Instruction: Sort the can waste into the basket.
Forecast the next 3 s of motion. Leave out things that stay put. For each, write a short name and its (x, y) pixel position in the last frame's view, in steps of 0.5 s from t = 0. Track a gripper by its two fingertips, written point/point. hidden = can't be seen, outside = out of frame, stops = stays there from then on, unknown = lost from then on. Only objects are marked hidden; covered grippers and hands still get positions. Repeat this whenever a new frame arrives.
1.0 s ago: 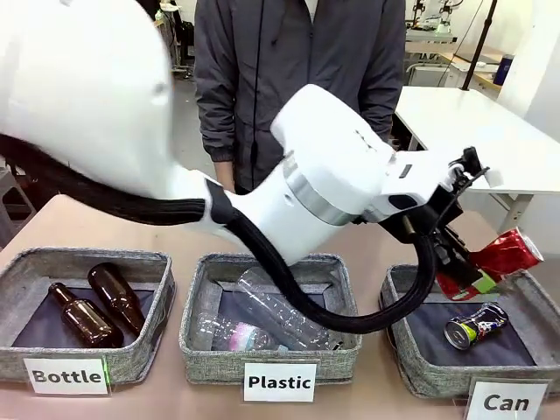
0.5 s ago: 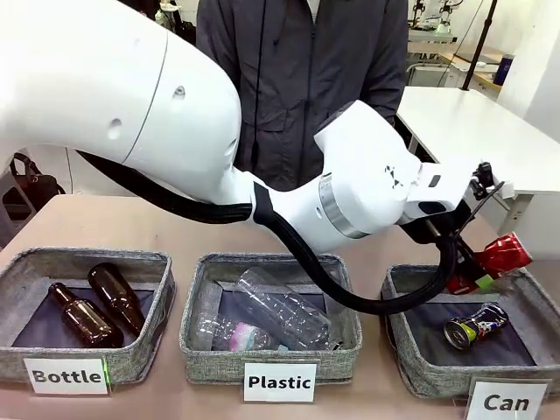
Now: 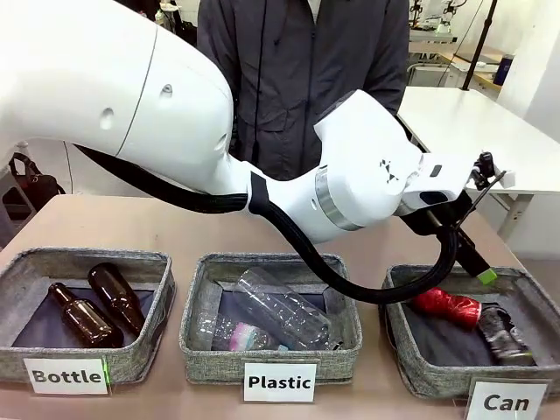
crushed red can: (444, 305) (463, 323) stops
crushed black patterned can: (505, 335) (516, 337) stops
left gripper: (493, 280)/(472, 251) (468, 244)/(452, 226) (326, 147)/(318, 145) (114, 197)/(129, 206) (67, 212)/(97, 234) stops
right gripper: outside outside outside (468, 213)/(476, 241) (455, 225)/(473, 264) outside outside

